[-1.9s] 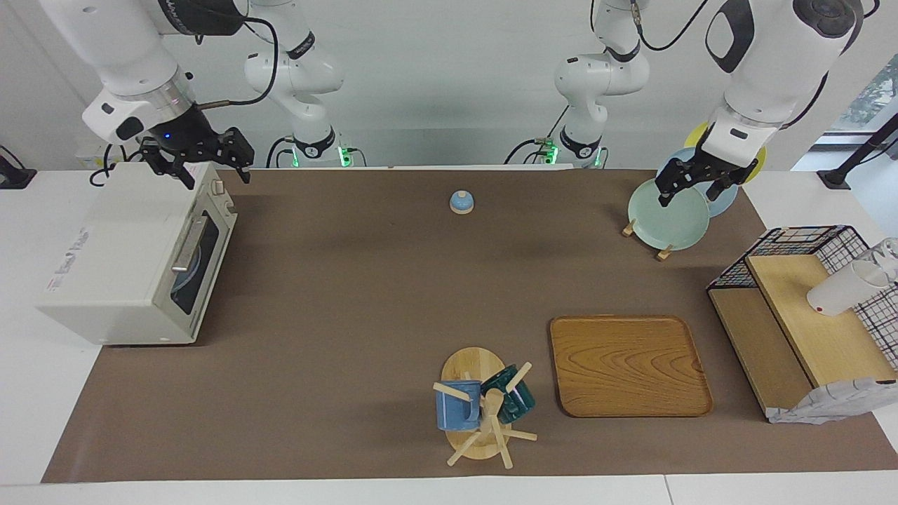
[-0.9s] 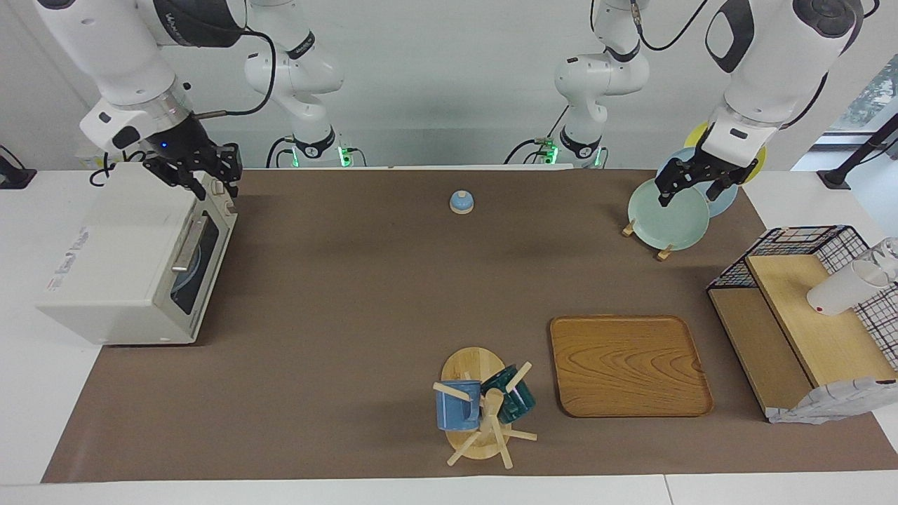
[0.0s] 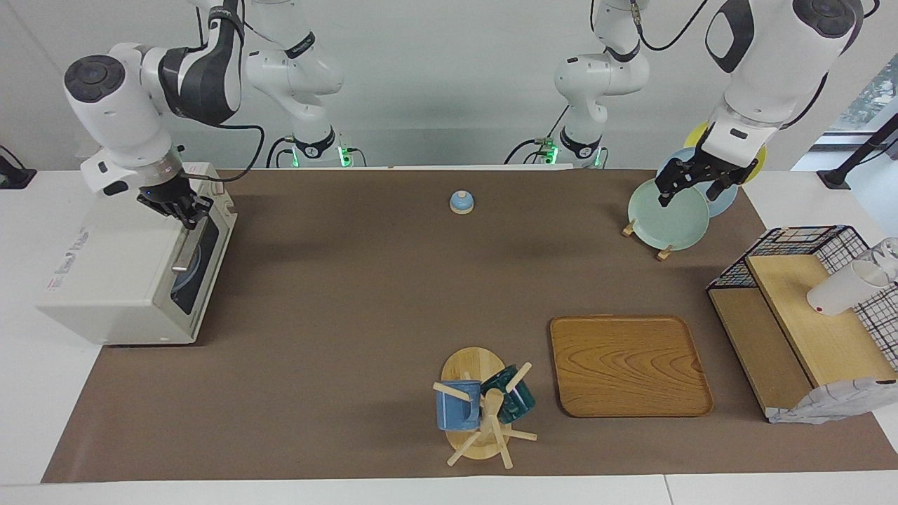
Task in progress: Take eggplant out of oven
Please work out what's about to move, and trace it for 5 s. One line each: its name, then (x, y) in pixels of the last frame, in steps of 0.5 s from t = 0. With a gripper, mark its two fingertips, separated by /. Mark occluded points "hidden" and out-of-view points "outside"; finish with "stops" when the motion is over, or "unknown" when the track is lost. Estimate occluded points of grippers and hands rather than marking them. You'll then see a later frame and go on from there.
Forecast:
toaster oven door: (199, 262) (199, 262) (199, 262) (211, 264) (232, 273) (244, 280) stops
light blue plate: (178, 267) (178, 267) (178, 267) (178, 267) (186, 269) (192, 271) (196, 273) (198, 274) (198, 274) (198, 276) (210, 281)
dark purple eggplant: hidden hidden hidden hidden (189, 262) (194, 264) (199, 266) (202, 267) (202, 267) (203, 268) (218, 274)
robot's right gripper: (191, 225)/(191, 226) (188, 232)/(188, 232) (190, 233)/(190, 233) (219, 240)/(220, 240) (261, 267)/(262, 267) (282, 287)/(283, 287) (283, 290)/(283, 290) (292, 292)/(297, 292) (240, 267)/(269, 267) (230, 276)/(253, 275) (247, 271)/(250, 271)

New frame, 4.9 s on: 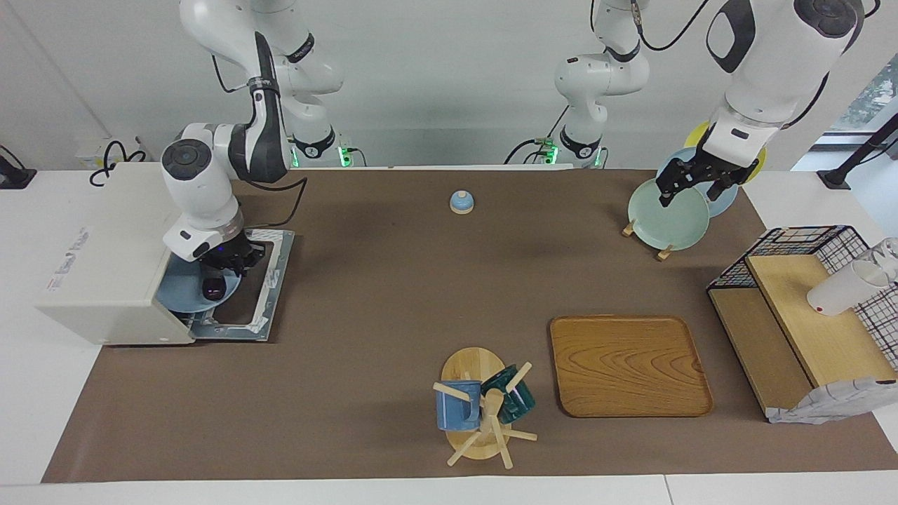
light blue plate: (198, 282) (259, 278) (323, 264) (436, 272) (458, 279) stops
dark purple eggplant: (208, 274) (255, 276) (320, 264) (433, 272) (455, 280) stops
robot's left gripper: (667, 203)/(711, 196) (667, 203)/(711, 196) (676, 205)/(720, 198) (681, 210)/(725, 202) (685, 214)/(729, 206) (682, 217)/(725, 208) (623, 234)/(664, 223) (510, 267)/(543, 249) (454, 290)/(480, 268) (451, 299)/(473, 274) (449, 298)/(471, 274)
robot's right gripper: (241, 273)/(243, 273) (298, 263)/(299, 263) (381, 246)/(382, 246) (474, 261)/(475, 261) (499, 272)/(501, 272) (486, 271)/(499, 272) (379, 275)/(380, 275) (331, 290)/(332, 290) (311, 295)/(311, 295) (307, 295)/(308, 295) (303, 294)/(303, 294)

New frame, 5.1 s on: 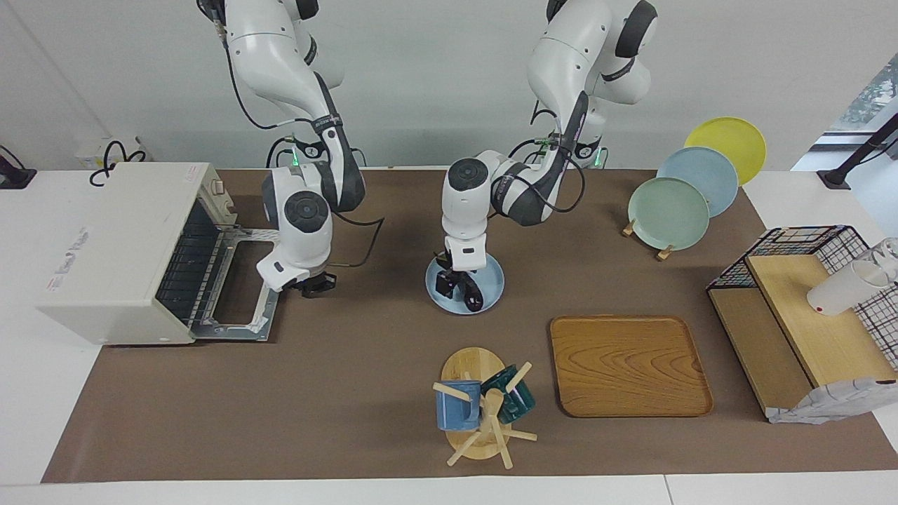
toaster oven door: (248, 283) (248, 283) (248, 283) (247, 282) (236, 276) (214, 265) (203, 262) stops
dark purple eggplant: (462, 281) (462, 282) (470, 289) (558, 309) (619, 349) (623, 365) (617, 363) stops
robot's left gripper: (449, 298)/(471, 275) (458, 298)/(470, 285) (471, 301)/(479, 293) (559, 315)/(570, 308) (612, 359)/(626, 356) (617, 373)/(632, 372) (611, 369)/(625, 368) (608, 365)/(632, 364) (621, 339)/(664, 336) (651, 282)/(697, 276) (646, 219)/(692, 211)
robot's right gripper: (302, 294)/(302, 294) (294, 291)/(294, 291) (287, 290)/(288, 290) (283, 290)/(283, 290) (269, 276)/(270, 276) (223, 252)/(223, 252) (202, 228)/(202, 228) (216, 229)/(217, 229) (218, 219)/(222, 219) (200, 210)/(238, 209) (196, 204)/(246, 202)

